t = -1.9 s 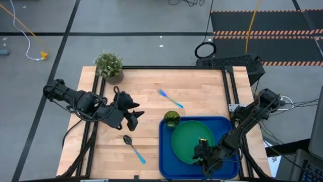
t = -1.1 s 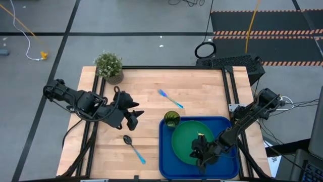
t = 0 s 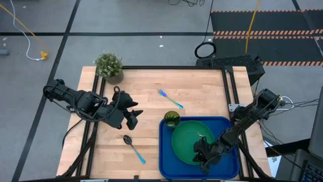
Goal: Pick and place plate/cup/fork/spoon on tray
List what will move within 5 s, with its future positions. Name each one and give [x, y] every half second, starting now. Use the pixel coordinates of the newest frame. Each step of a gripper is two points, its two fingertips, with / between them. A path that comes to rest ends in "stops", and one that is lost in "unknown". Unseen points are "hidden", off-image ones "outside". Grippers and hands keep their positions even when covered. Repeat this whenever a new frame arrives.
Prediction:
robot's left gripper: [138, 104]/[143, 111] [138, 104]/[143, 111] [138, 104]/[143, 111] [138, 104]/[143, 110] [137, 99]/[142, 105] [133, 96]/[138, 102] [133, 95]/[138, 101] [130, 91]/[136, 96] [129, 85]/[136, 89] stops
robot's right gripper: [192, 161]/[192, 161] [193, 167]/[193, 167] [193, 169]/[193, 169] [194, 164]/[194, 164] [192, 149]/[192, 149] [182, 126]/[182, 126] [173, 97]/[173, 97] [166, 88]/[166, 88] [167, 88]/[168, 87] [165, 92]/[167, 88] [166, 98]/[169, 92]

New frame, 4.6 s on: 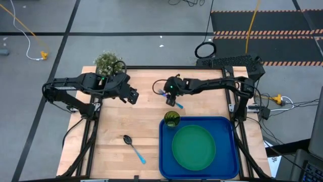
iridescent blue fork: [171, 99] [171, 99] [171, 99] [171, 99] [171, 99] [172, 99] [174, 100] [179, 99] [188, 97] [203, 107] [209, 120]
robot's right gripper: [165, 94]/[167, 88] [165, 98]/[168, 91] [167, 98]/[170, 93] [165, 98]/[168, 93] [166, 99]/[168, 95] [167, 98]/[168, 97] [170, 99]/[170, 99] [172, 97]/[172, 97] [185, 95]/[185, 94] [199, 104]/[199, 104] [206, 117]/[206, 117]

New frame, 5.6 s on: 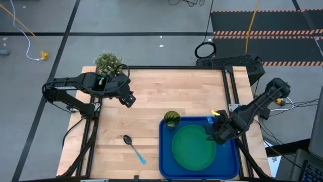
iridescent blue fork: [216, 131] [219, 140] [219, 144] [218, 145] stops
robot's right gripper: [213, 127]/[213, 127] [220, 139]/[220, 139] [218, 142]/[218, 142] [217, 141]/[217, 141] [214, 143]/[215, 143] [215, 144]/[218, 143] [223, 152]/[225, 151] [225, 155]/[225, 155] [223, 159]/[223, 159] [222, 163]/[222, 163] [221, 164]/[221, 164]

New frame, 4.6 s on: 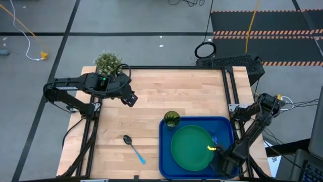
robot's left gripper: [128, 87]/[134, 92] [128, 87]/[134, 92] [128, 87]/[134, 92] [128, 86]/[134, 91] [128, 86]/[134, 91] [128, 86]/[134, 91] [128, 86]/[134, 91] [128, 86]/[134, 91] [128, 93]/[134, 99] [126, 115]/[127, 124] [126, 141]/[121, 149]
robot's right gripper: [221, 164]/[221, 164] [221, 164]/[221, 164] [221, 163]/[221, 163] [220, 164]/[220, 164] [217, 165]/[217, 165] [214, 165]/[214, 165] [216, 163]/[216, 163] [216, 161]/[216, 161] [216, 156]/[216, 156] [210, 150]/[210, 150] [207, 150]/[207, 150]

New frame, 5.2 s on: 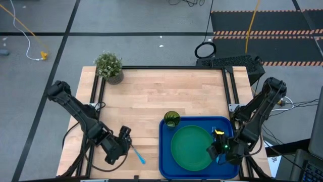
spoon with blue handle: [134, 149] [134, 149] [134, 149] [134, 149] [136, 149] [138, 147] [138, 145] [138, 141] [144, 141] [150, 134] [151, 127]
robot's left gripper: [130, 144]/[125, 154] [132, 142]/[126, 152] [133, 144]/[128, 151] [132, 143]/[128, 147] [134, 146]/[133, 148] [137, 145]/[137, 146] [136, 144]/[136, 145] [135, 140]/[135, 140] [141, 140]/[141, 140] [147, 134]/[147, 134] [149, 126]/[149, 127]
robot's right gripper: [206, 151]/[206, 151] [201, 140]/[201, 140] [198, 140]/[198, 140] [198, 141]/[198, 141] [197, 140]/[197, 140] [197, 139]/[197, 139] [191, 126]/[191, 126] [184, 108]/[184, 108] [165, 120]/[165, 120] [160, 128]/[161, 123] [159, 131]/[161, 120]

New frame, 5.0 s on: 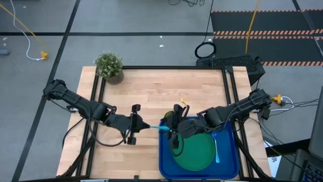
spoon with blue handle: [151, 127] [152, 125] [152, 123] [152, 124] [152, 124] [152, 123] [161, 125] [175, 127] [196, 131] [213, 136] [224, 140]
robot's left gripper: [149, 126]/[149, 127] [150, 124]/[150, 125] [150, 123]/[150, 124] [150, 123]/[150, 124] [150, 122]/[150, 125] [150, 119]/[150, 127] [147, 103]/[148, 113] [141, 99]/[143, 108] [141, 99]/[143, 108] [141, 98]/[143, 107] [141, 96]/[144, 105]
robot's right gripper: [159, 131]/[161, 120] [159, 129]/[161, 120] [161, 128]/[162, 122] [162, 126]/[162, 123] [162, 126]/[162, 124] [163, 126]/[163, 123] [169, 129]/[170, 127] [185, 134]/[186, 132] [208, 137]/[209, 135] [226, 144]/[228, 143] [233, 150]/[235, 149]

